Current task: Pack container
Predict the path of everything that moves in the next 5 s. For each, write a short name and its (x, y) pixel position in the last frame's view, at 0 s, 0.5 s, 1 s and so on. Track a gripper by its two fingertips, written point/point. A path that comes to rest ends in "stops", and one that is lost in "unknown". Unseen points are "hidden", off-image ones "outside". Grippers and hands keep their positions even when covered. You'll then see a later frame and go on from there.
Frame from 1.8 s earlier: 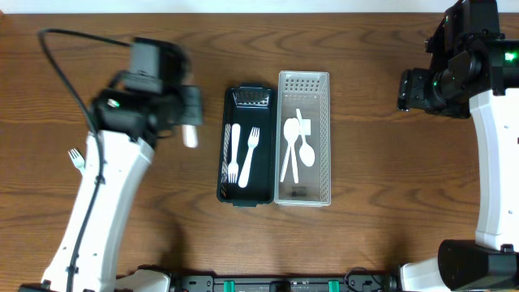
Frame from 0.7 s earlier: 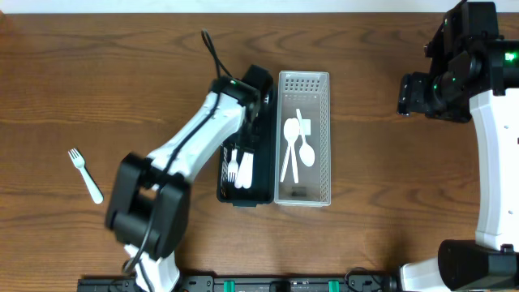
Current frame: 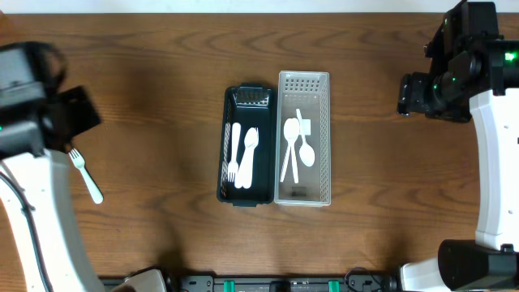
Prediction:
pale mint plastic fork: (85, 175) (85, 175) (85, 175) (89, 174) (94, 173) (120, 147) (195, 131) (239, 145) (242, 154) stops
robot's left gripper: (40, 129)/(80, 111) (48, 171)/(77, 149) (73, 180)/(99, 161) (84, 177)/(104, 163) (93, 171)/(95, 169) (108, 149)/(110, 148) (210, 110)/(212, 110) (245, 135)/(247, 135) (229, 129)/(253, 136) (155, 15)/(203, 15) (113, 12)/(161, 14)
robot's right gripper: (402, 104)/(438, 110) (402, 105)/(438, 110) (402, 105)/(438, 110) (402, 105)/(437, 110) (402, 105)/(437, 110) (402, 102)/(437, 107) (401, 92)/(438, 98) (401, 92)/(438, 98) (400, 88)/(438, 94) (380, 3)/(428, 8) outside

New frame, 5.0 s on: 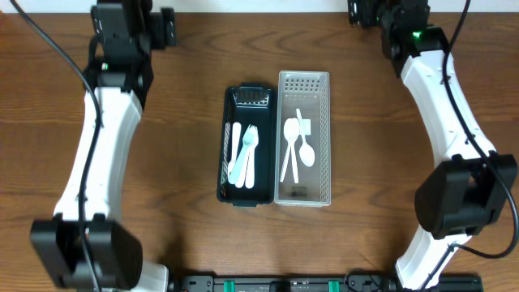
robot's left gripper: (113, 12)/(161, 14) (113, 74)/(163, 75) (120, 145)/(168, 145) (120, 153)/(169, 152) (134, 185)/(177, 188) (138, 207)/(180, 210) (139, 207)/(180, 210) (139, 207)/(180, 210) (139, 207)/(180, 210) (127, 166)/(174, 167) (149, 161)/(192, 167)
robot's right gripper: outside (408, 31)/(459, 34) (403, 117)/(451, 124) (390, 153)/(434, 157) (384, 194)/(426, 196) (388, 179)/(434, 182) (389, 157)/(436, 160) (373, 163)/(418, 160) stops

